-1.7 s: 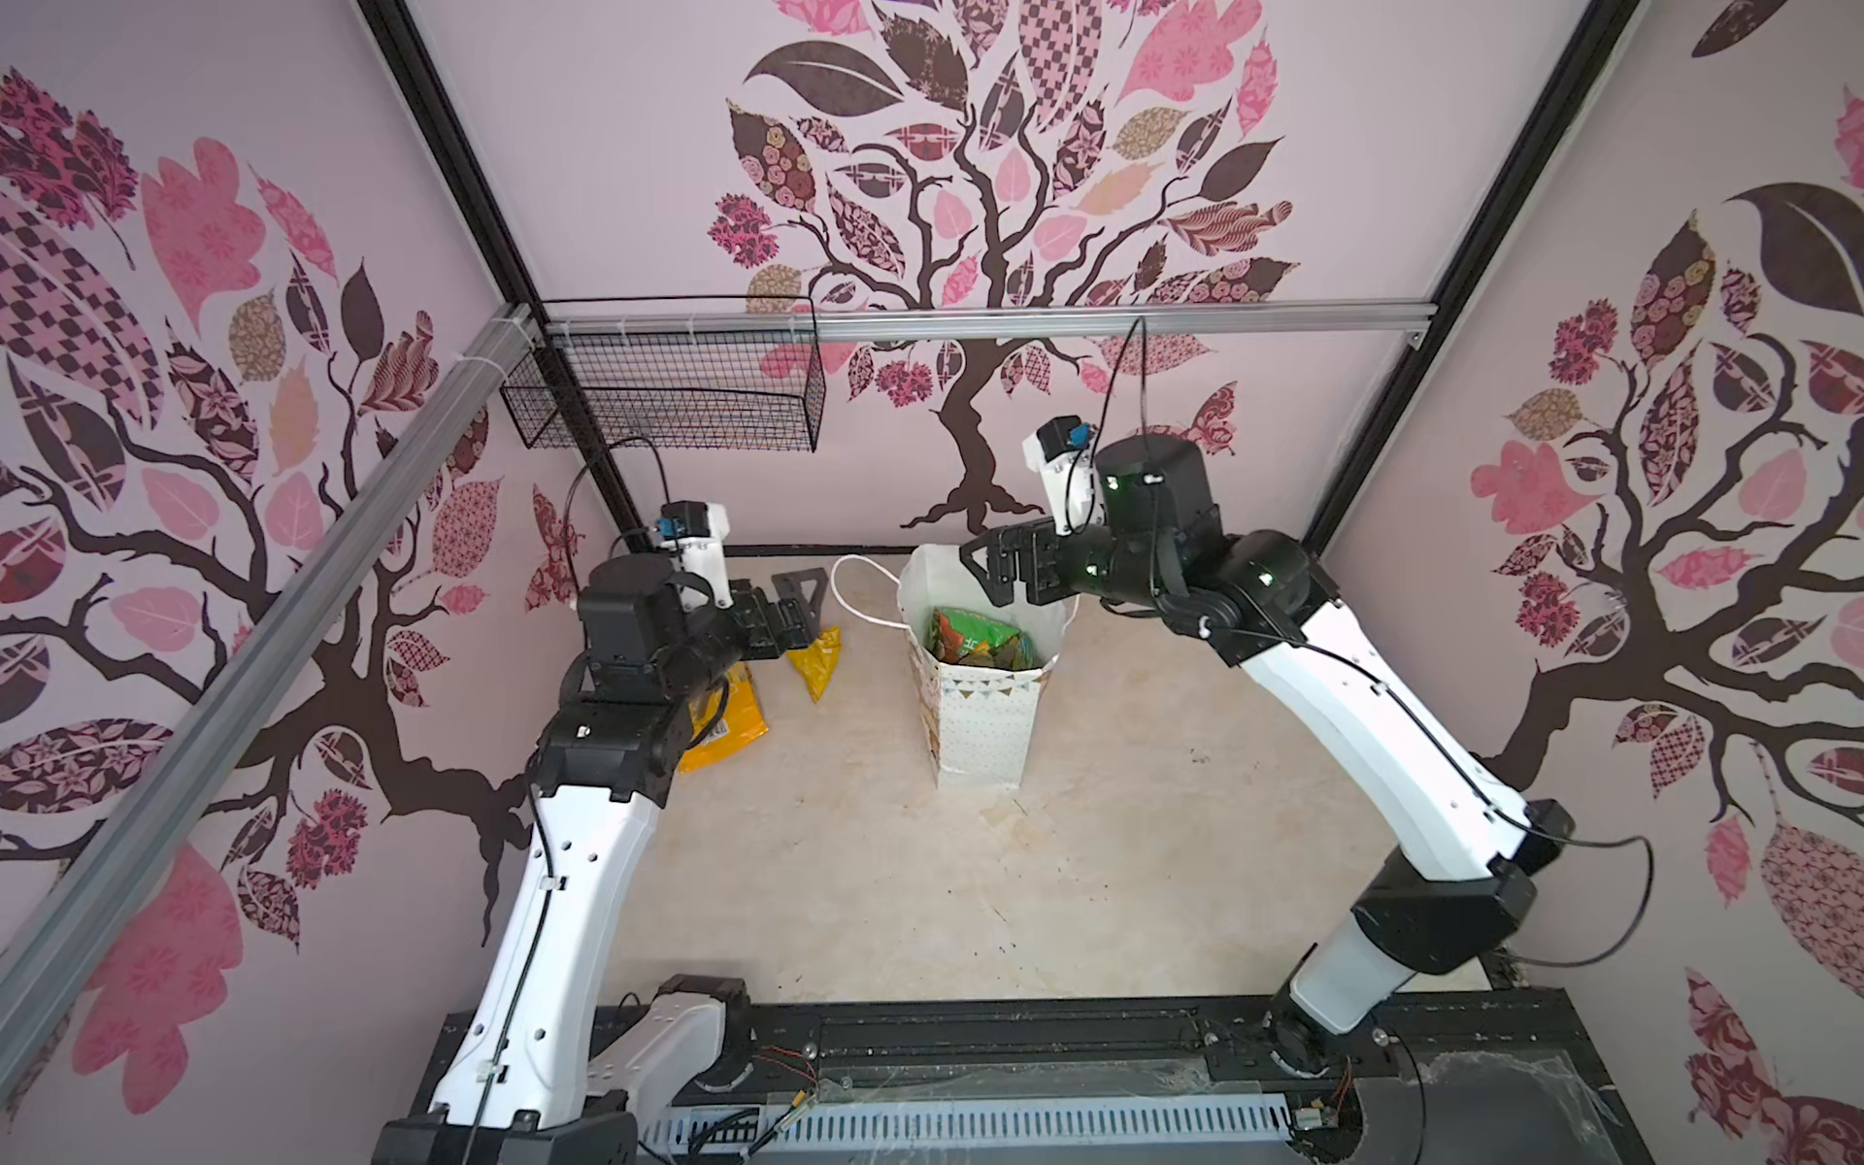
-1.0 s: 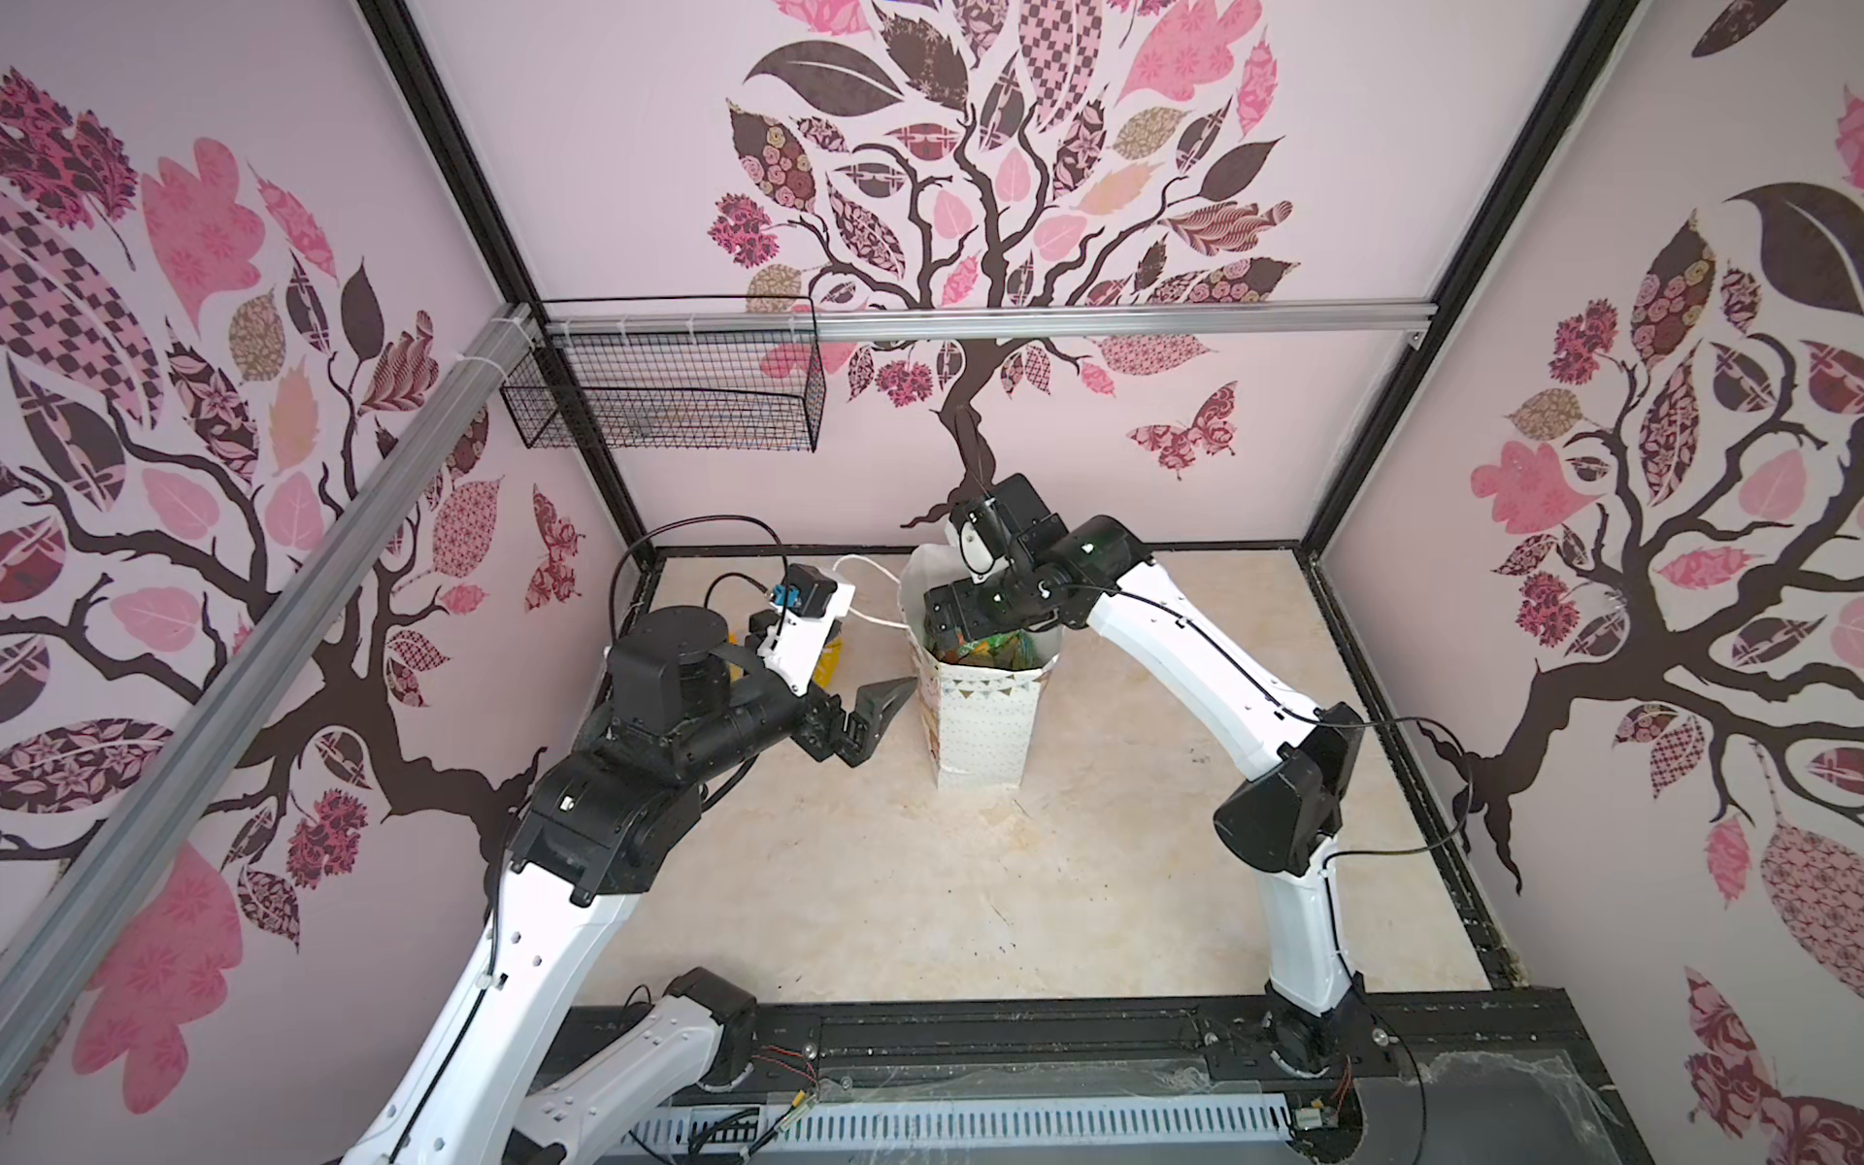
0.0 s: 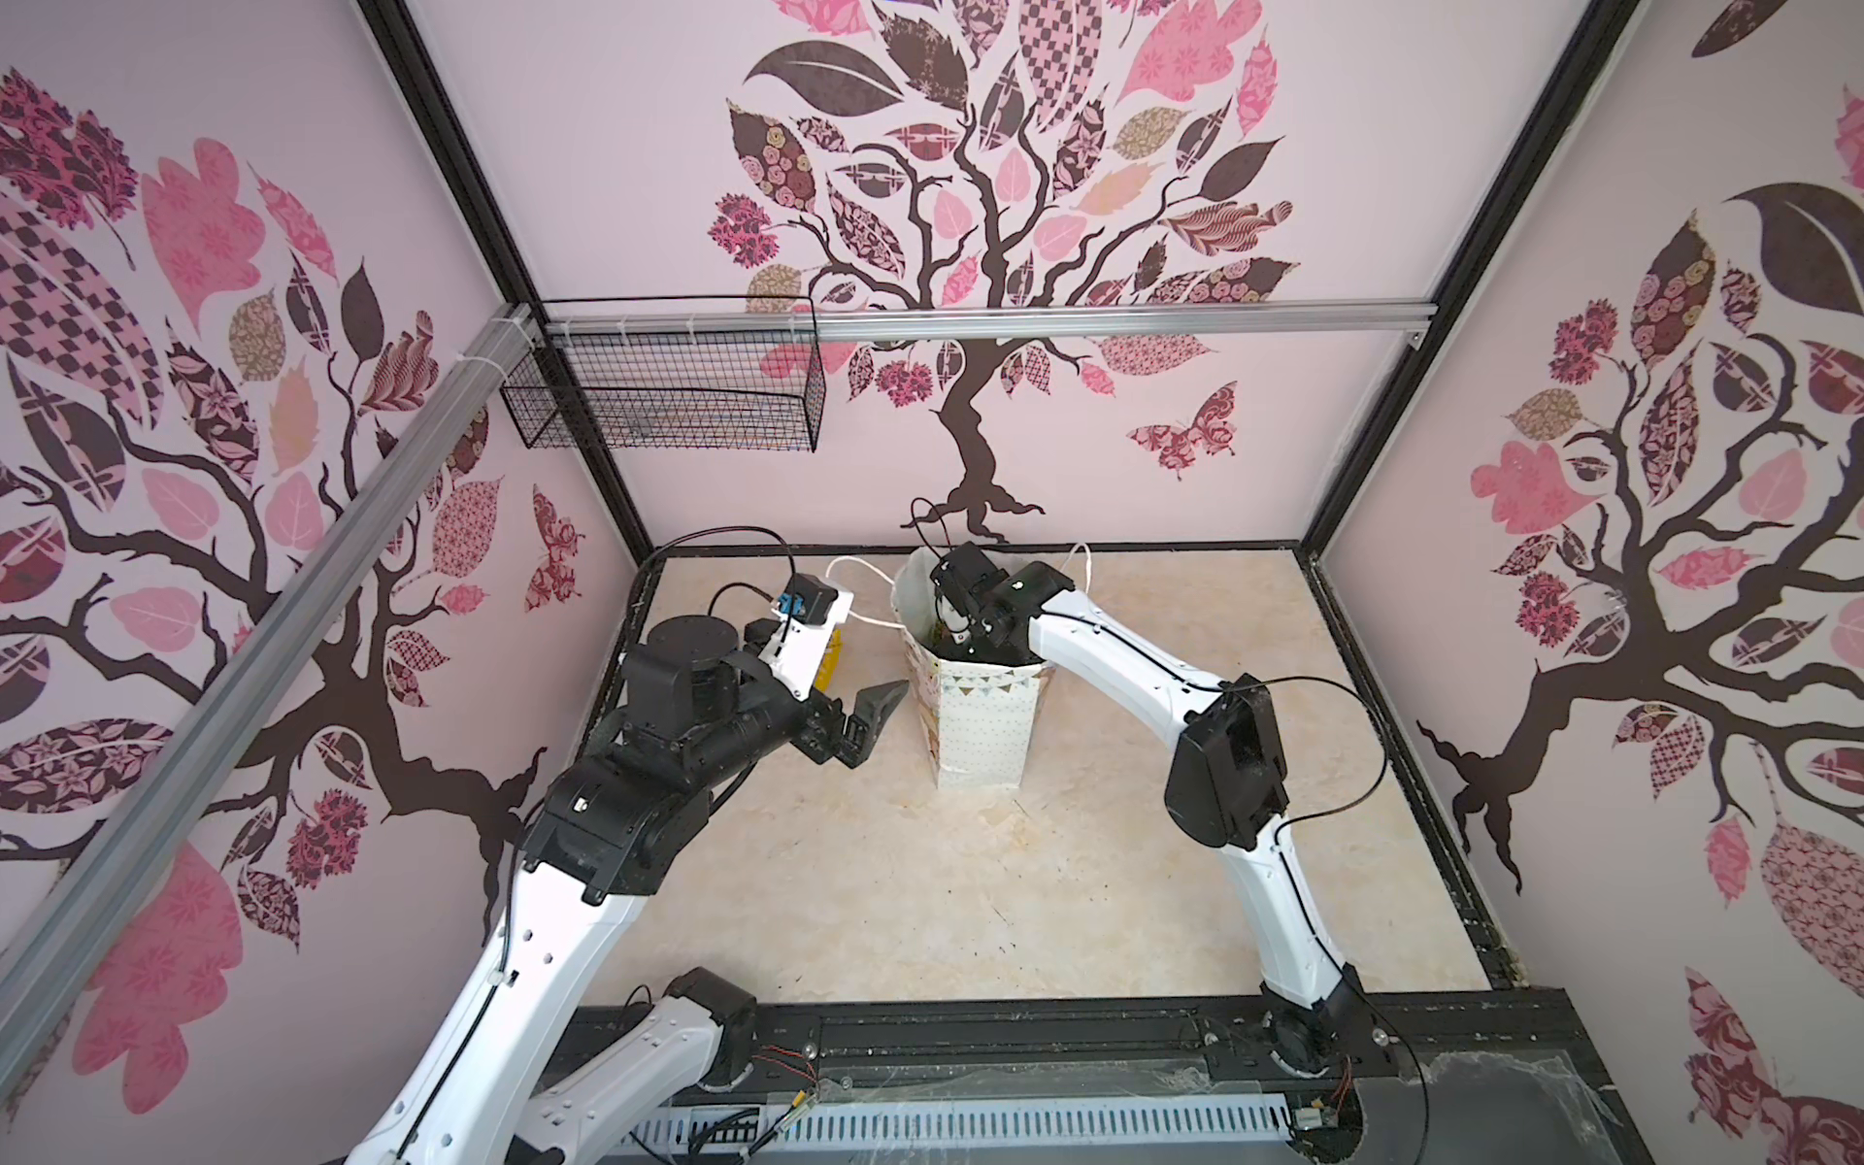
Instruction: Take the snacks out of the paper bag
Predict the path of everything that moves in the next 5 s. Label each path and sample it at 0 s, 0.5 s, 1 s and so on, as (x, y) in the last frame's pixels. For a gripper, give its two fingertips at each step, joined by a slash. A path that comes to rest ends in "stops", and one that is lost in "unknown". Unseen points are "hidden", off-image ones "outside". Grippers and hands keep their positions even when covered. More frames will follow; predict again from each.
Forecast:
orange Fox's candy packet: hidden hidden hidden (973, 638) (976, 623) (976, 617) (978, 605) (981, 583) (974, 547) (942, 580) (923, 598)
robot's left gripper: (831, 634)/(905, 685) (828, 638)/(903, 687) (827, 638)/(902, 688) (828, 639)/(903, 688) (829, 641)/(904, 689) (829, 640)/(904, 688) (830, 636)/(905, 684) (829, 633)/(905, 676) (837, 608)/(907, 625) (857, 558)/(900, 555) (883, 555)/(899, 551)
robot's right gripper: (933, 693)/(993, 672) (960, 701)/(968, 698) (963, 688)/(964, 687) (965, 659)/(967, 658) (971, 635)/(973, 634) (973, 609)/(974, 609) (975, 593)/(977, 592) (980, 556)/(982, 556) (991, 518)/(993, 518) (952, 557)/(954, 557) (928, 575)/(929, 574)

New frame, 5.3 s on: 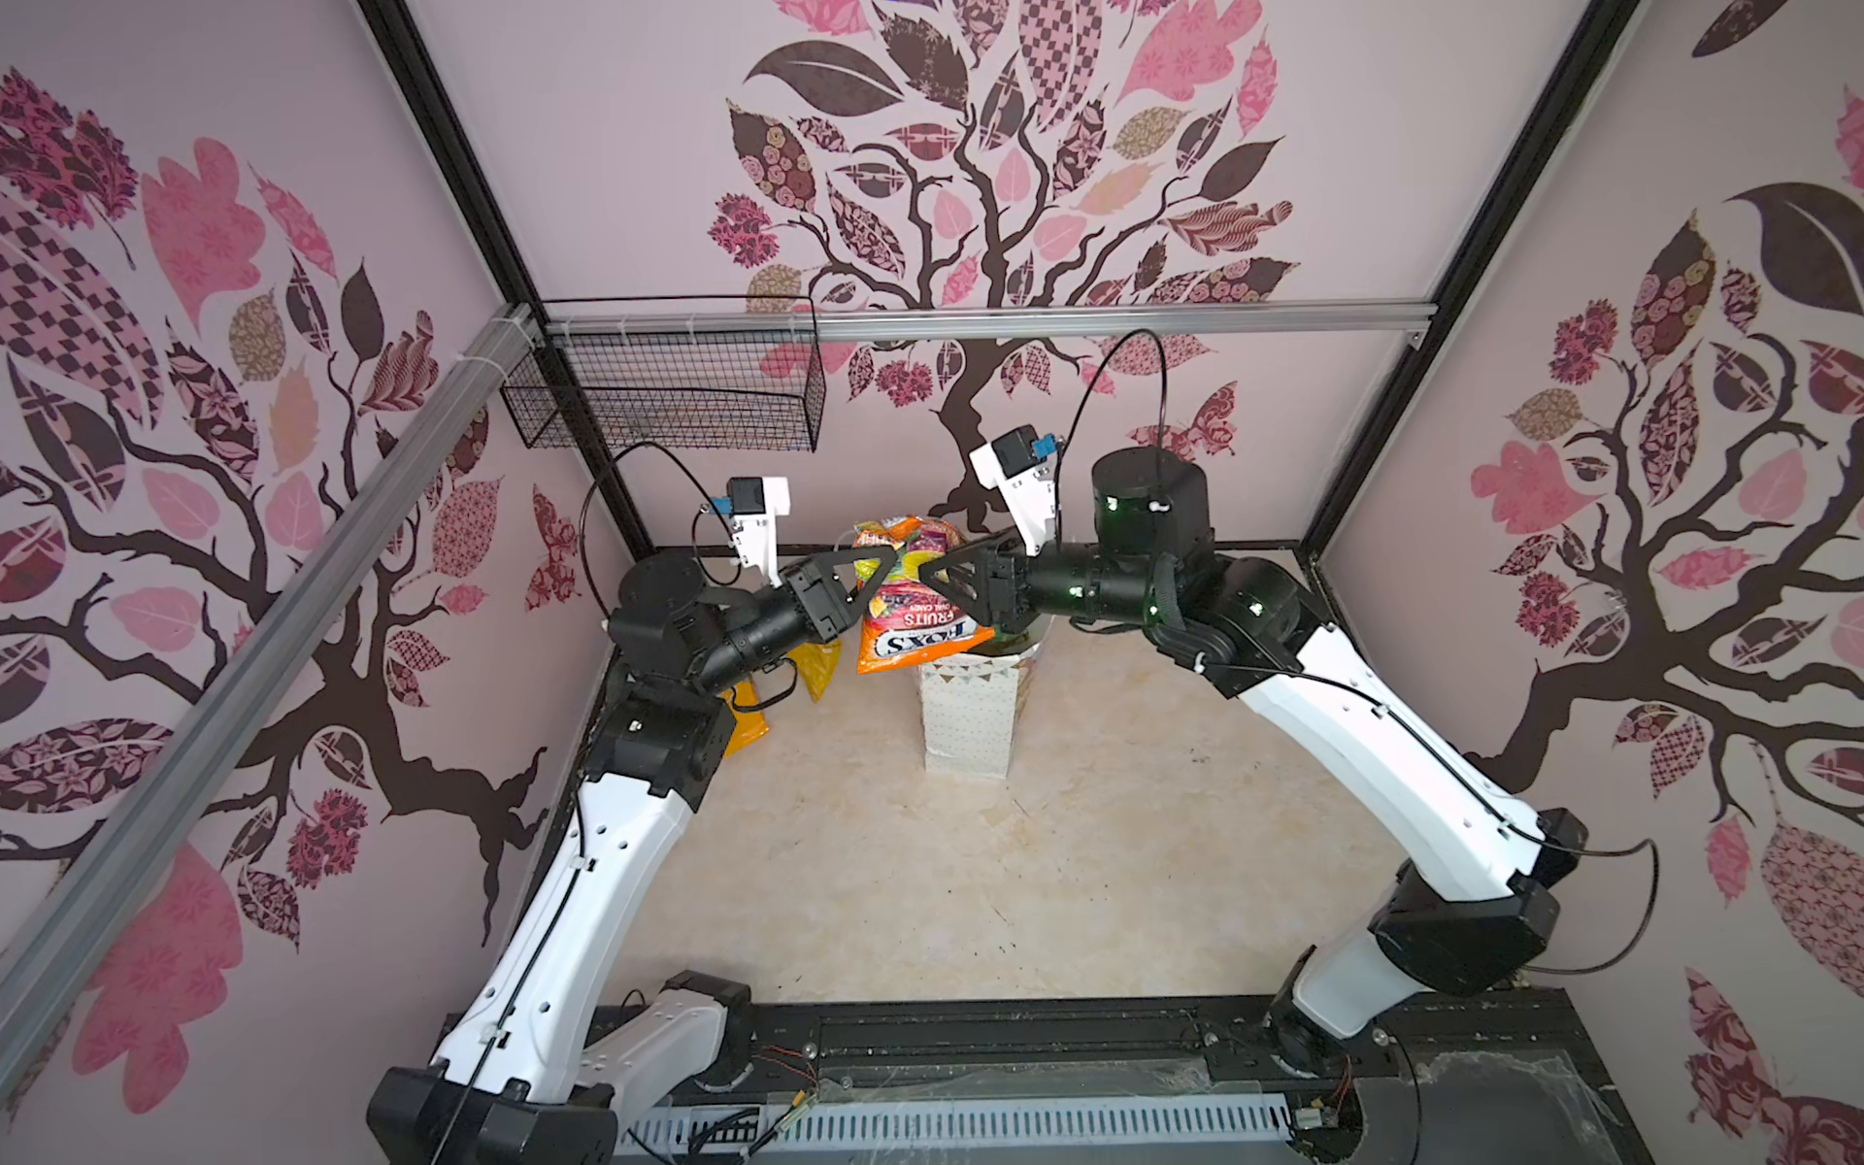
orange Fox's candy packet: (917, 597) (880, 588) (795, 626) (778, 673) (781, 687) (797, 716) stops
robot's left gripper: (886, 555)/(892, 554) (857, 549)/(862, 549) (779, 598)/(786, 596) (758, 645)/(763, 639) (753, 661)/(756, 654) (765, 705)/(773, 684) (730, 705)/(756, 667) (722, 647)/(762, 615) (805, 602)/(875, 620) (883, 624)/(951, 690) (879, 624)/(948, 689)
robot's right gripper: (920, 572)/(938, 561) (958, 592)/(1014, 548) (1001, 577)/(1069, 534) (997, 581)/(1065, 540) (993, 588)/(1060, 548) (987, 589)/(1054, 554) (974, 579)/(1041, 547) (928, 535)/(1003, 514) (919, 580)/(991, 562) (917, 629)/(983, 612) (920, 673)/(983, 655)

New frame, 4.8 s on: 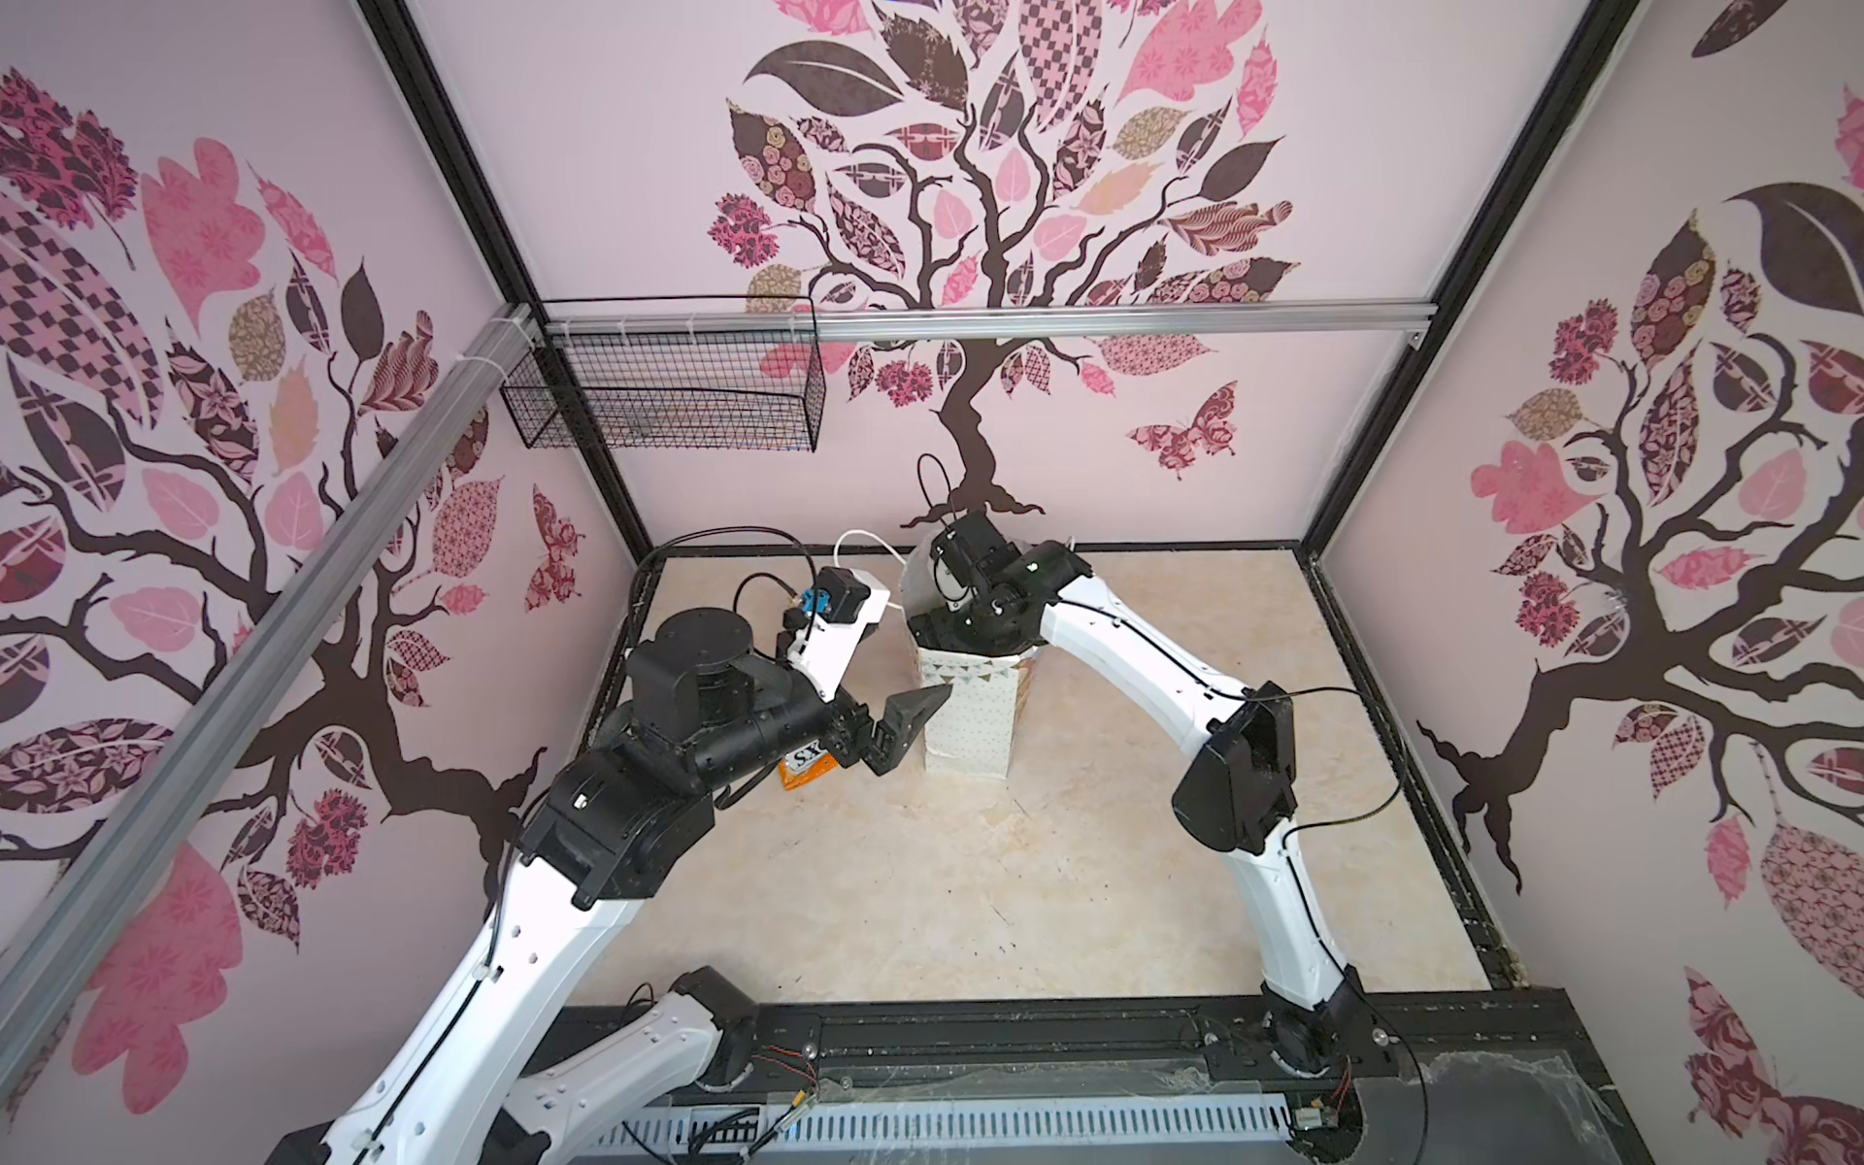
robot's left gripper: (879, 624)/(948, 690) (880, 624)/(948, 689) (879, 622)/(948, 687) (877, 621)/(947, 684) (877, 619)/(948, 679) (875, 618)/(947, 677) (874, 616)/(947, 675) (875, 610)/(948, 668) (867, 604)/(943, 659) (856, 603)/(935, 637) (840, 578)/(913, 584)
robot's right gripper: (917, 655)/(981, 638) (925, 699)/(986, 681) (928, 711)/(976, 698) (950, 708)/(957, 706) (954, 700)/(957, 700) (953, 670)/(956, 669) (959, 640)/(961, 640) (961, 597)/(964, 597) (968, 566)/(970, 565) (974, 543)/(976, 542) (975, 566)/(977, 565)

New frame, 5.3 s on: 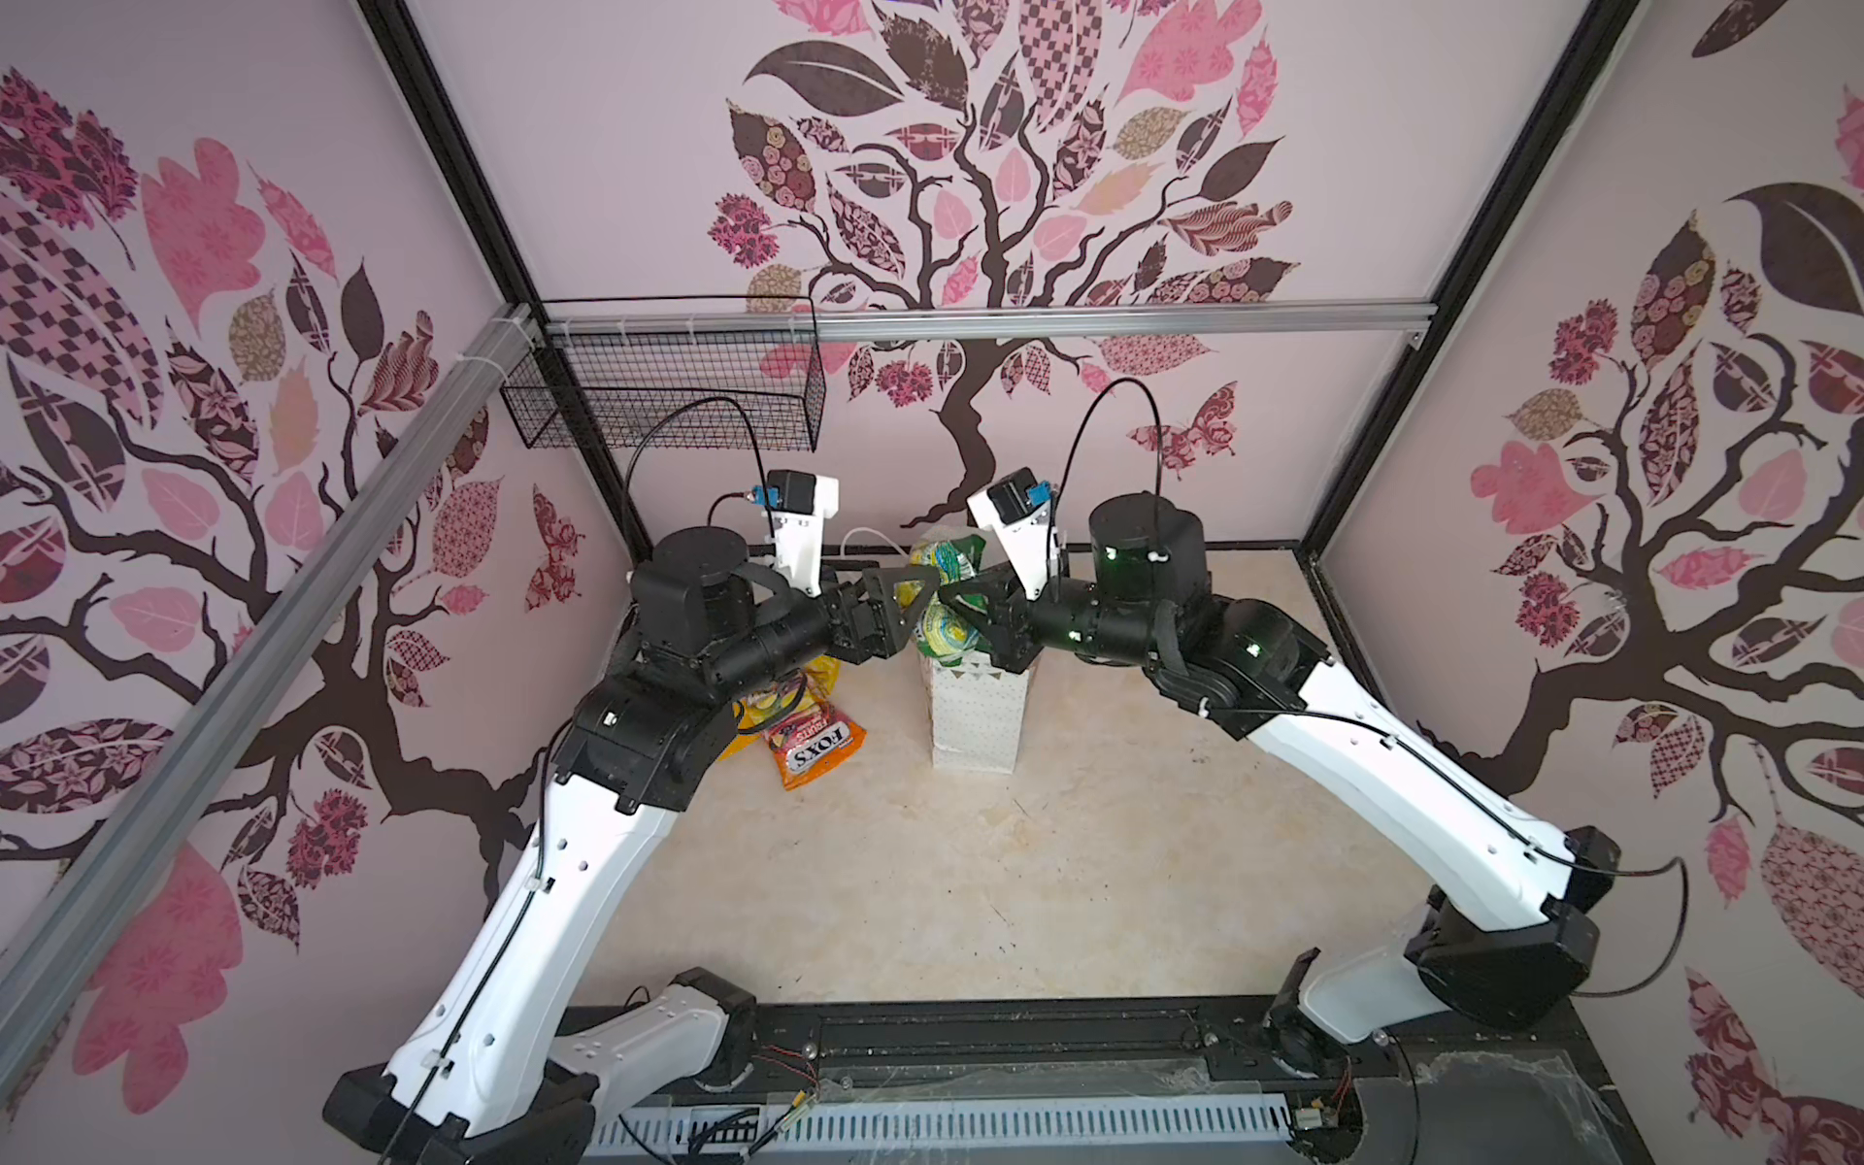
yellow-green candy packet: (950, 600) (942, 602) (927, 601) (839, 630) (770, 683) (729, 735) (736, 768) (722, 791) stops
robot's left gripper: (879, 567)/(935, 576) (915, 563)/(935, 567) (917, 562)/(920, 563) (838, 583)/(843, 584) (763, 651)/(767, 651) (725, 705)/(730, 705) (720, 734)/(723, 733) (707, 753)/(717, 751) (701, 728)/(739, 717) (712, 672)/(773, 653) (814, 599)/(880, 618)
robot's right gripper: (943, 590)/(945, 588) (935, 590)/(941, 585) (924, 590)/(957, 561) (959, 589)/(1020, 534) (958, 598)/(1022, 544) (958, 622)/(1021, 570) (962, 635)/(1025, 584) (982, 641)/(1045, 589) (983, 636)/(1049, 589) (950, 584)/(1024, 551) (934, 569)/(1006, 549)

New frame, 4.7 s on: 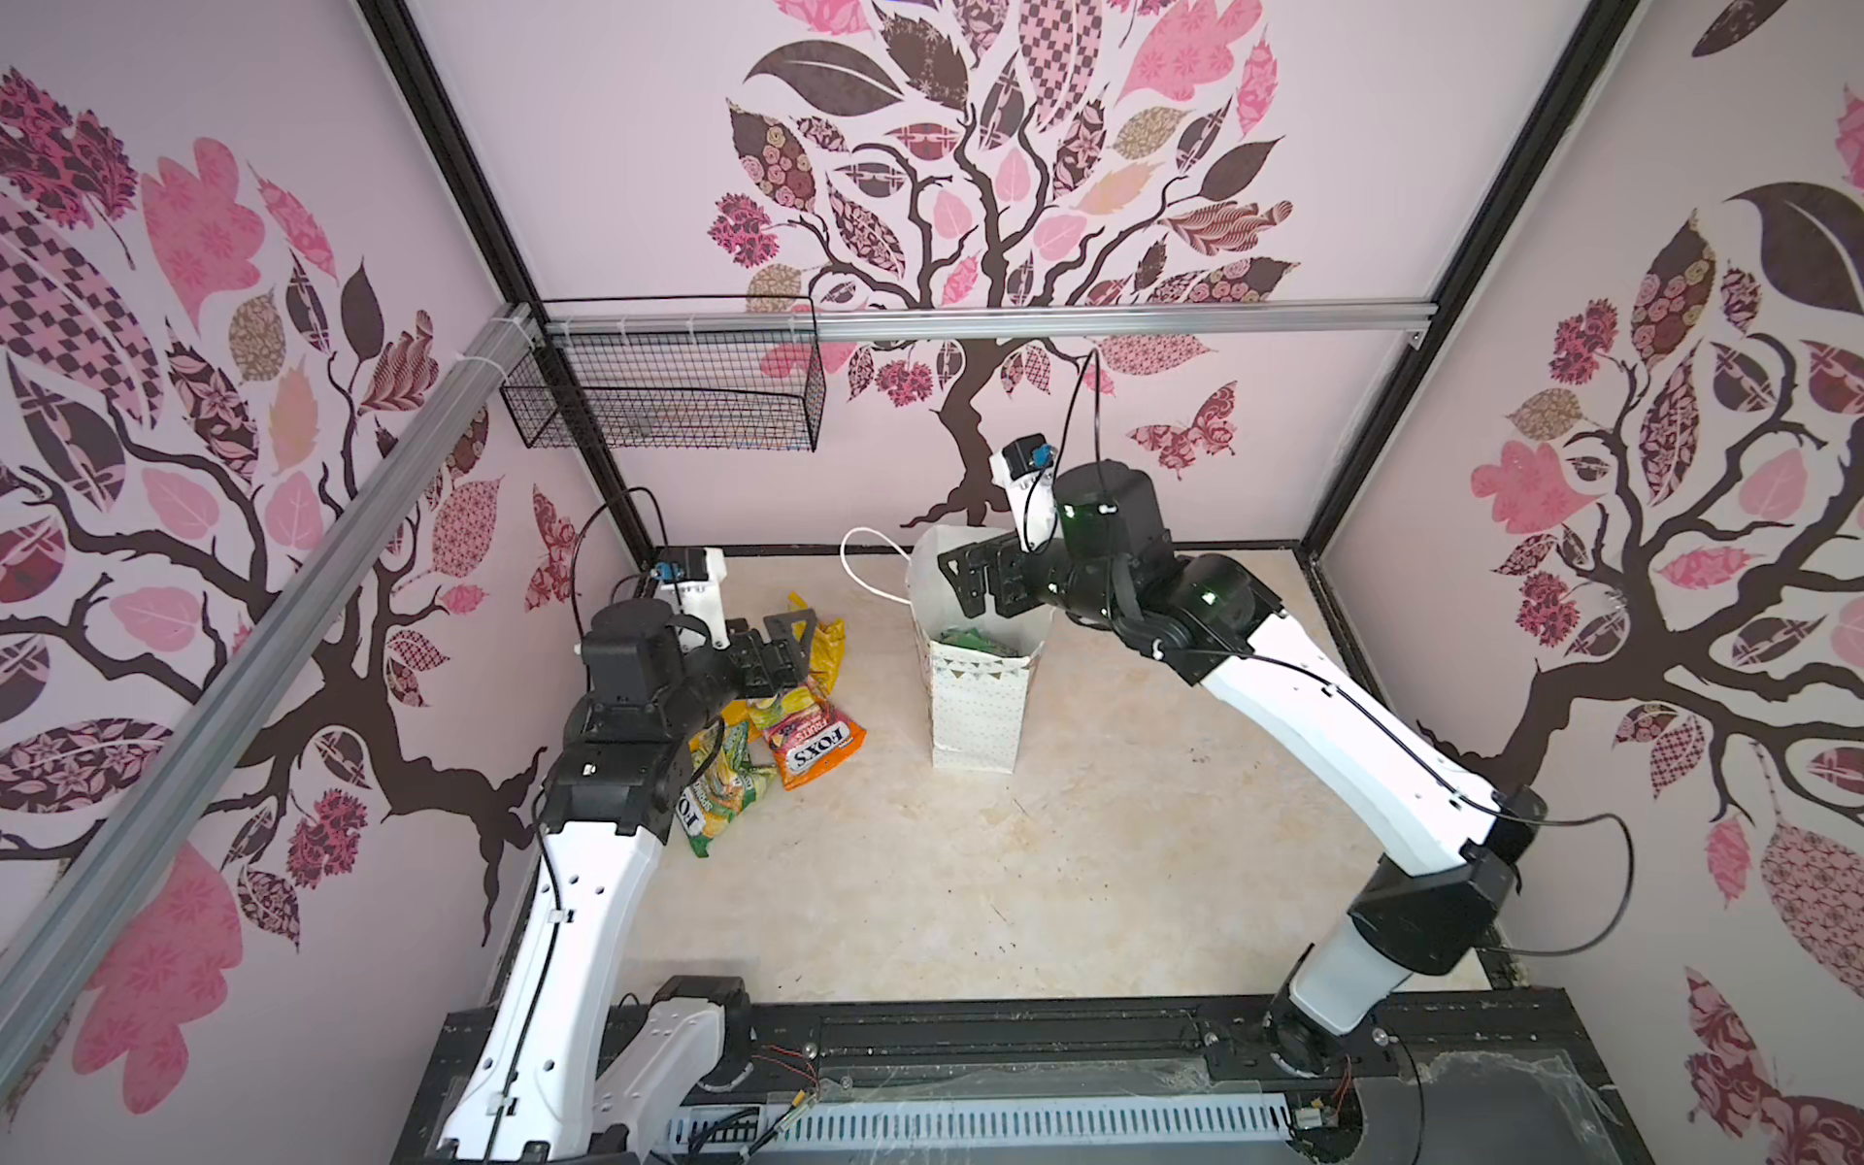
bright green snack packet: (976, 649) (976, 649) (976, 649) hidden hidden hidden hidden hidden hidden (967, 600) (972, 565)
robot's left gripper: (747, 623)/(812, 616) (853, 604)/(919, 639) (863, 611)/(931, 660) stops
robot's right gripper: (942, 560)/(1016, 535) (923, 579)/(994, 559) (922, 613)/(990, 596) (926, 648)/(990, 630) (934, 683)/(995, 664) (937, 699)/(992, 684) (962, 684)/(975, 680) (962, 678)/(973, 675) (958, 649)/(970, 646) (960, 608)/(973, 605) (965, 563)/(978, 561)

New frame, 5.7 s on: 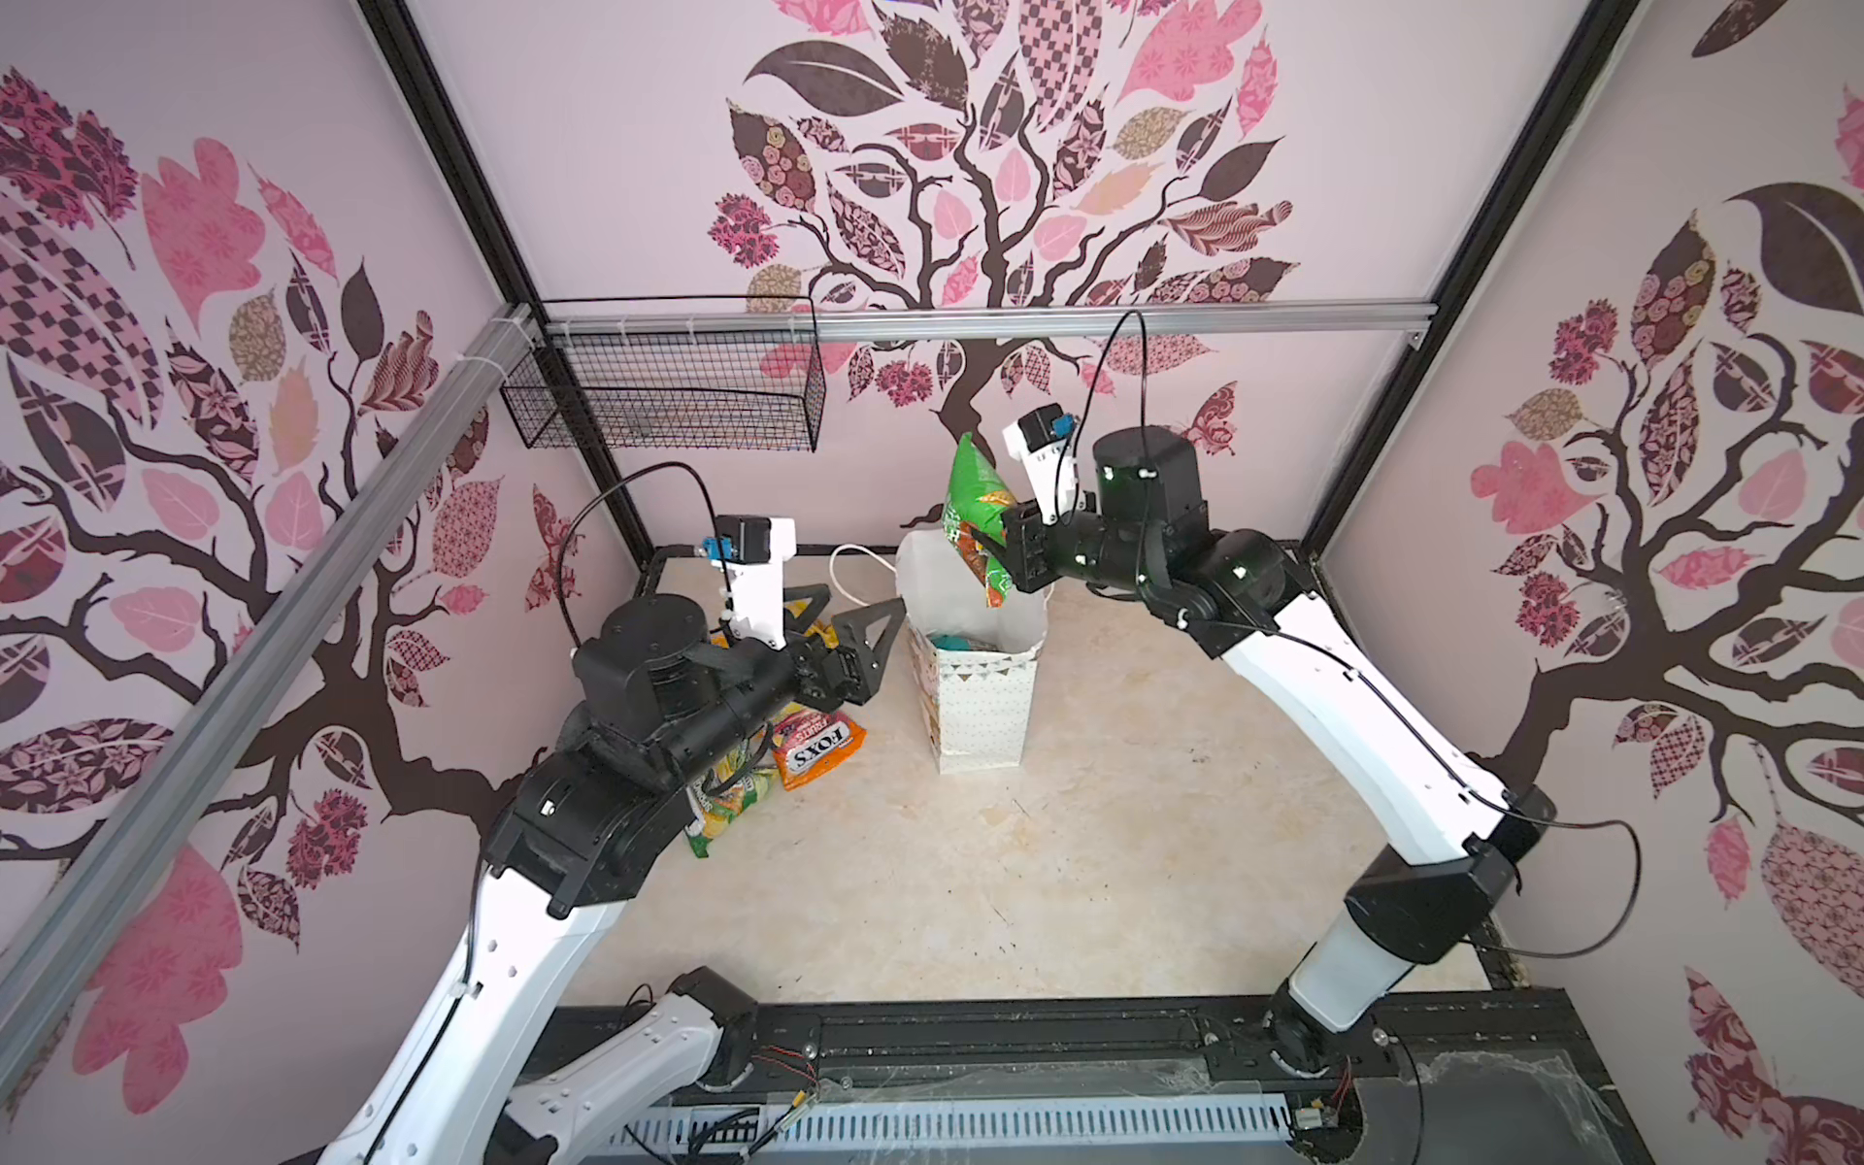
bright green snack packet: (979, 516) (964, 565) (950, 615) (946, 618) (944, 620) (917, 606) (861, 658) (835, 707) (847, 739) (856, 757) (856, 772)
robot's left gripper: (830, 590)/(902, 606) (845, 562)/(909, 544) (863, 578)/(916, 555) (884, 580)/(916, 563) (903, 585)/(916, 579) (900, 569)/(903, 568) (844, 620)/(847, 621) (828, 686)/(831, 686) (855, 707)/(858, 706) (844, 734)/(847, 733) (803, 757)/(824, 752)
robot's right gripper: (971, 530)/(984, 524) (957, 576)/(969, 562) (944, 618)/(952, 601) (936, 637)/(944, 620) (935, 631)/(945, 611) (915, 672)/(964, 577) (963, 706)/(1015, 601) (966, 742)/(1011, 644) stops

